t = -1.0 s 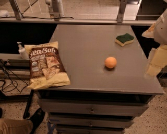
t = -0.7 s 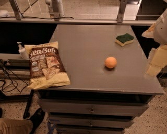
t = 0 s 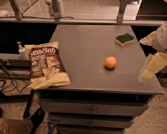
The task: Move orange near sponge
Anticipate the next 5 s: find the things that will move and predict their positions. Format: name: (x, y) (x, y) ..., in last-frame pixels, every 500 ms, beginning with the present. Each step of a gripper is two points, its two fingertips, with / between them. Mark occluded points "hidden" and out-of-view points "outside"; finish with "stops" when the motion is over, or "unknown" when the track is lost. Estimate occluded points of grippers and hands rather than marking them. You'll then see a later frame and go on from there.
orange: (111, 63) (111, 63) (111, 63) (111, 63) (111, 63) (110, 63) (112, 63) (115, 60) (120, 57) (122, 54) (126, 49)
robot gripper: (141, 80)/(140, 42) (130, 77)/(134, 45) (118, 75)/(128, 49) (111, 74)/(122, 51) (108, 74)/(117, 55) (107, 69)/(112, 60) (109, 68)/(114, 59) (113, 66)/(117, 57) (117, 62)/(122, 53) (119, 59)/(124, 50) (123, 54)/(128, 46)

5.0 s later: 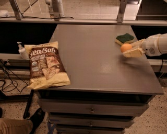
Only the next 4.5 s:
orange: (126, 49) (130, 45) (132, 42) (132, 42) stops
robot gripper: (123, 54)/(128, 46) (127, 50)/(132, 42) (129, 47)/(134, 40) (129, 47)/(134, 40) (129, 46)/(134, 40) (129, 48)/(136, 38) (127, 52)/(142, 35) (128, 52)/(143, 35) (134, 49)/(149, 32) (150, 45)/(162, 28)

